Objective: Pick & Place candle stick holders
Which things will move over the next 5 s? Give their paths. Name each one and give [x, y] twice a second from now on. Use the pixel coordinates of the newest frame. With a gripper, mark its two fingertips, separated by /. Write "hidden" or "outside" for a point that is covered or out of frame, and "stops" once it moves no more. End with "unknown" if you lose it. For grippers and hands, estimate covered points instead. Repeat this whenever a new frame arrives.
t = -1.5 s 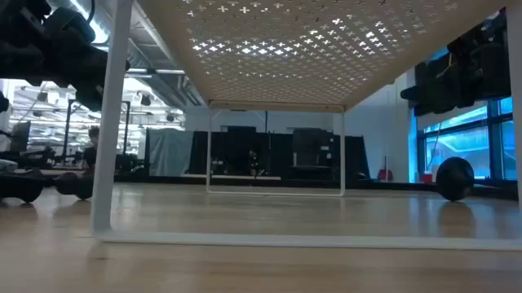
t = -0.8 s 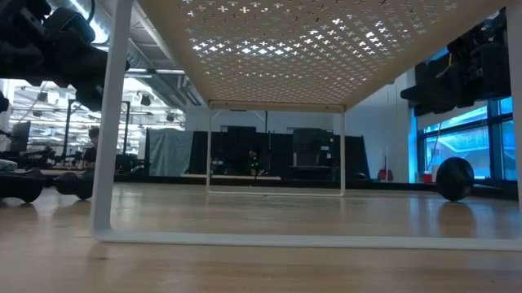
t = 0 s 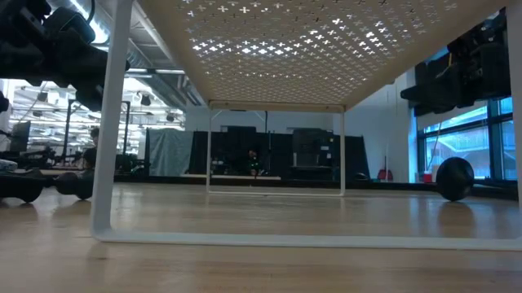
robot's left gripper: [125, 70]/[124, 69] [125, 70]/[124, 69] [125, 70]/[125, 69] [125, 70]/[124, 69] [125, 70]/[125, 69] [125, 70]/[124, 69] [125, 70]/[124, 69] [129, 53]/[128, 52] [136, 29]/[135, 29] outside outside
robot's right gripper: [384, 98]/[384, 98] [384, 98]/[384, 98] [384, 98]/[384, 98] [384, 98]/[384, 98] [382, 97]/[382, 97] [394, 31]/[394, 31] outside outside outside outside outside

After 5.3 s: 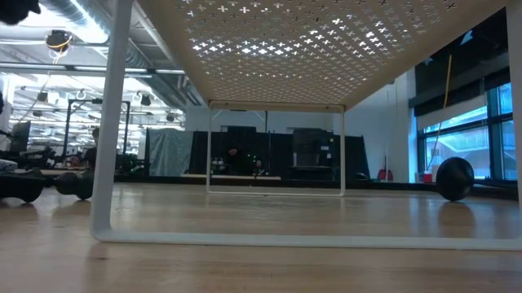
white perforated metal shelf: [300, 110] [300, 110] [300, 110] [300, 110] [300, 110] [300, 110] [300, 110] [307, 110] [318, 110] stops
small patterned ceramic bowl: [3, 173] [3, 173] [3, 173] [3, 168] [3, 164] [14, 164] [29, 165] [58, 168] [91, 171] [91, 171] [122, 177]
black candlestick holder: [37, 181] [37, 181] [37, 181] [37, 181] [37, 181] [39, 181] [42, 181] [49, 181] [63, 182] [69, 182] [70, 183]
robot's left gripper: outside outside [51, 92]/[45, 83] [7, 120]/outside outside [5, 165]/outside [14, 165]/outside [60, 168]/[24, 173] [81, 167]/[63, 164] [70, 193]/[51, 194] [84, 188]/[67, 186]
robot's right gripper: outside outside outside outside [413, 0]/[413, 0] [409, 5]/[409, 5] stops

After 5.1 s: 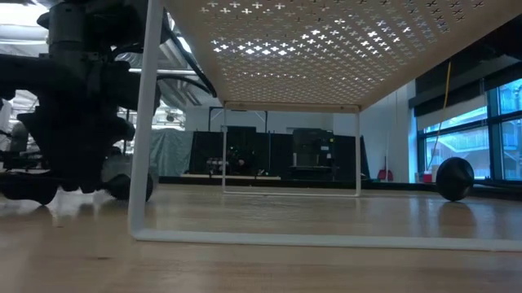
small patterned ceramic bowl: [128, 178] [126, 181] [126, 181] [126, 181] [126, 181] [126, 181] [121, 177] [115, 179] [109, 182] stops
robot's left gripper: [83, 188]/[68, 186] [87, 175]/[74, 174] [159, 106]/[154, 99] [179, 92]/[177, 85] [154, 110]/[138, 95] [150, 147]/[117, 143] [138, 183]/[95, 196] [134, 184]/[96, 196] [133, 184]/[101, 194] [120, 188]/[91, 197] [116, 189]/[94, 196]

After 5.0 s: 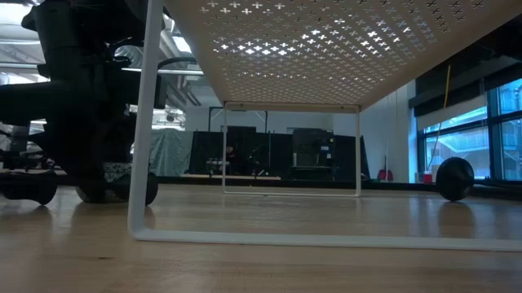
small patterned ceramic bowl: [107, 182] [112, 130] hidden hidden hidden hidden hidden hidden hidden hidden hidden
robot's left gripper: [116, 189]/[94, 196] [121, 144]/[103, 145] [196, 31]/[188, 9] [262, 20]/outside [295, 47]/[287, 20] [314, 45]/[306, 16] [312, 60]/[304, 35] [304, 66]/[294, 45] [304, 63]/[294, 40] [275, 20]/outside outside
robot's right gripper: [405, 11]/[405, 11] [405, 11]/[405, 11] [403, 14]/[403, 14] [392, 53]/[392, 53] [382, 72]/[382, 72] [375, 74]/[375, 74] stops

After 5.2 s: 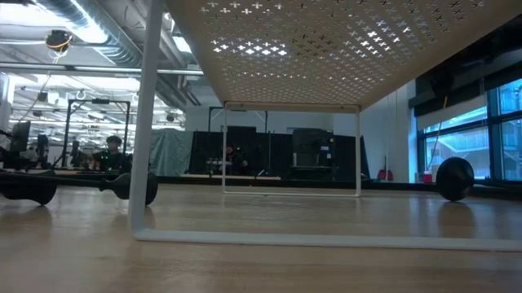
robot's left gripper: outside outside outside [90, 27]/[81, 1] [163, 57]/[156, 36] [104, 115]/[92, 82] [6, 165]/outside outside outside outside outside

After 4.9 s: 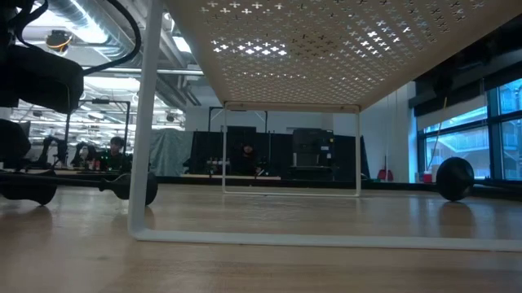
black candlestick holder: [74, 183] [74, 183] [74, 183] [74, 183] [74, 183] [96, 187] [101, 188] stops
black candlestick holder: [22, 187] [22, 187] [22, 187] [22, 187] [18, 187] [16, 187] [31, 160] [64, 134] [104, 111] [147, 83] [162, 67]
robot's left gripper: outside outside outside outside outside outside outside [94, 130]/[94, 130] [145, 103]/[146, 103] [183, 42]/[183, 42] [196, 17]/[197, 17]

